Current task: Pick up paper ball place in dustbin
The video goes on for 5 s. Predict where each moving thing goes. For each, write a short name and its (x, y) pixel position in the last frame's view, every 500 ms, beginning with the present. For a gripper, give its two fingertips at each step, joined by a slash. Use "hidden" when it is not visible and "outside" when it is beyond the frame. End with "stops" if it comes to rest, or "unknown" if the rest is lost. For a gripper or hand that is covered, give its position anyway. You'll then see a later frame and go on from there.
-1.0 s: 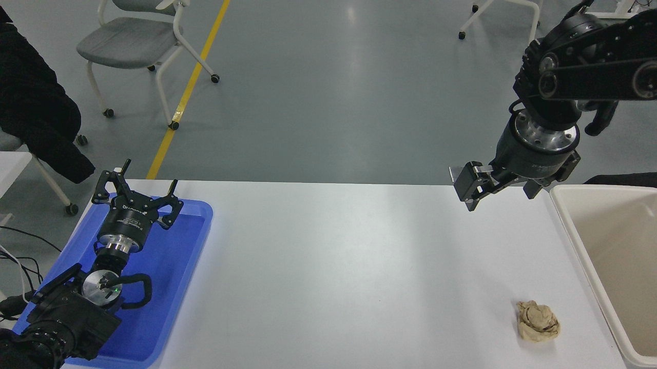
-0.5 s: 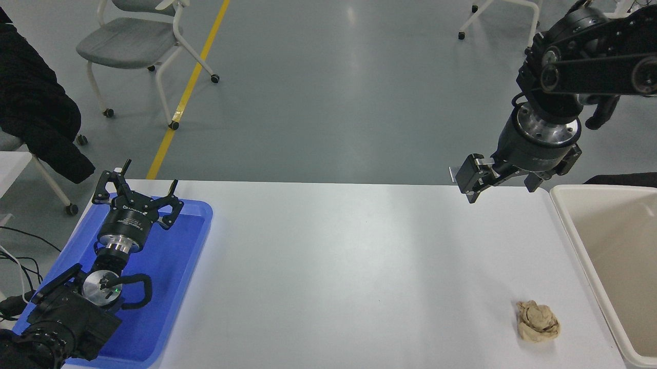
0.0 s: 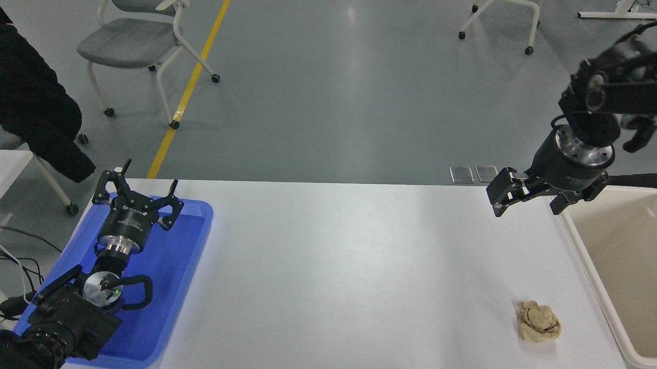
crumpled brown paper ball: (538, 321) (538, 321) (538, 322) (537, 325) (536, 322) (548, 294) (585, 244) (617, 213) hidden hidden (632, 268)
right gripper: (498, 214)/(555, 212) (544, 262)/(600, 265) (535, 303)/(586, 309) (518, 315)/(560, 322) (524, 316)/(547, 319) (541, 288)/(560, 289) (578, 237)/(597, 236) (609, 207)/(628, 204) outside outside (611, 254)/(631, 268)

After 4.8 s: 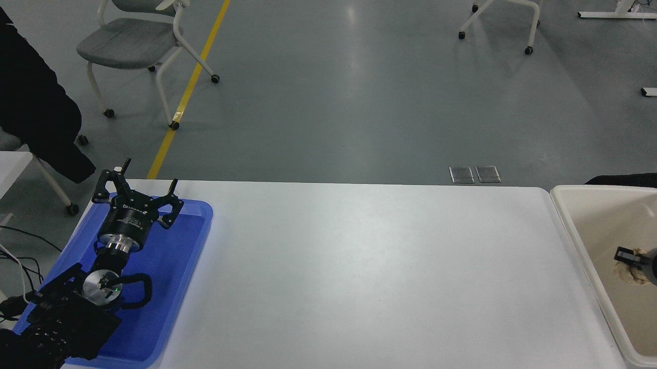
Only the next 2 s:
right gripper: (617, 255)/(633, 269) (602, 252)/(627, 267) (585, 206)/(605, 218) (499, 187)/(514, 156) (459, 198)/(487, 163)

